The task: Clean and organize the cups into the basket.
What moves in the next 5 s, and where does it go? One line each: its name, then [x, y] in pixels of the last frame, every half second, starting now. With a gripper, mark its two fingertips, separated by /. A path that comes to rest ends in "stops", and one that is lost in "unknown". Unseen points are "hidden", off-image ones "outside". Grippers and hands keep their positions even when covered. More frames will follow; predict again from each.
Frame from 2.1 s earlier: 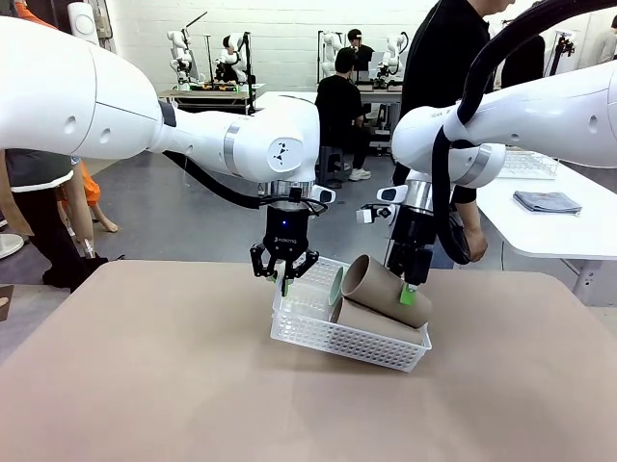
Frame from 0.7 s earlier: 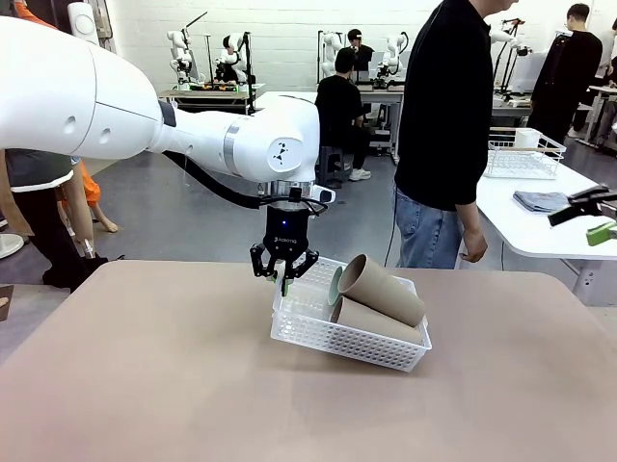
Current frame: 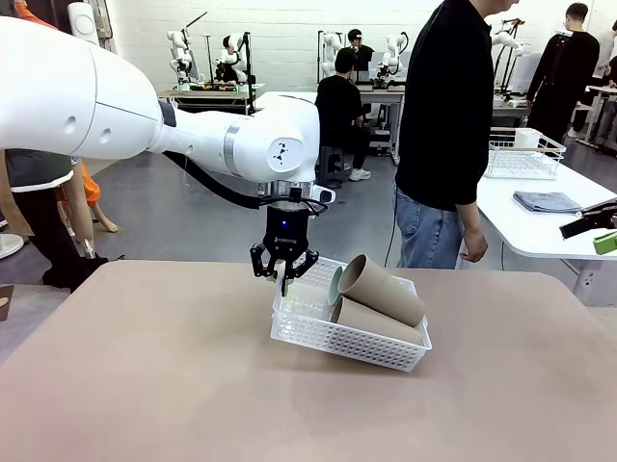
white plastic basket: [349, 316] [349, 316] [349, 316] [349, 316] [349, 316] [349, 316] [335, 313] [277, 309] [205, 308] [173, 308] [147, 307]
brown cup: [382, 291] [382, 291] [382, 291] [382, 291] [382, 291] [382, 291] [369, 289] [311, 285] [240, 283] [209, 282] [183, 280]
brown cup: [376, 326] [376, 326] [376, 326] [376, 326] [376, 326] [376, 326] [362, 324] [304, 320] [233, 319] [200, 318] [174, 316]
green cup: [366, 297] [366, 297] [366, 297] [366, 297] [366, 297] [366, 297] [355, 295] [337, 293] hidden hidden hidden
robot's left gripper: [284, 295]/[282, 295] [284, 295]/[282, 295] [284, 295]/[282, 295] [284, 295]/[282, 295] [284, 295]/[282, 295] [284, 295]/[282, 295] [283, 294]/[281, 294] [211, 291]/[209, 291] [122, 311]/[121, 311] [115, 311]/[113, 311] [102, 310]/[101, 310]
robot's right gripper: [565, 233]/[596, 246] [565, 233]/[596, 246] [565, 233]/[596, 246] outside outside outside stops

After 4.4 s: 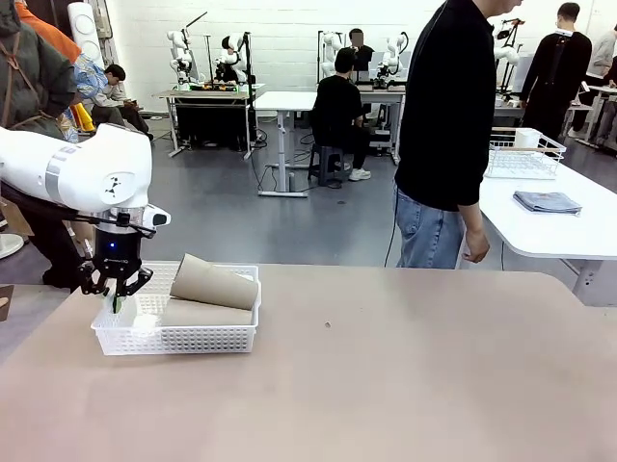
white plastic basket: [178, 308] [153, 307] [127, 307] [107, 306] [113, 308] stops
brown cup: [214, 283] [188, 281] [162, 278] [142, 277] [147, 278] stops
brown cup: [205, 319] [180, 317] [154, 314] [134, 313] stops
robot's left gripper: [114, 311]/[113, 311] [110, 310]/[109, 310] [57, 309]/[55, 309] [57, 310]/[23, 308] [70, 307]/[27, 302] [70, 304]/[26, 298] [71, 303]/[22, 299] [37, 302]/outside [31, 294]/outside [3, 237]/outside outside

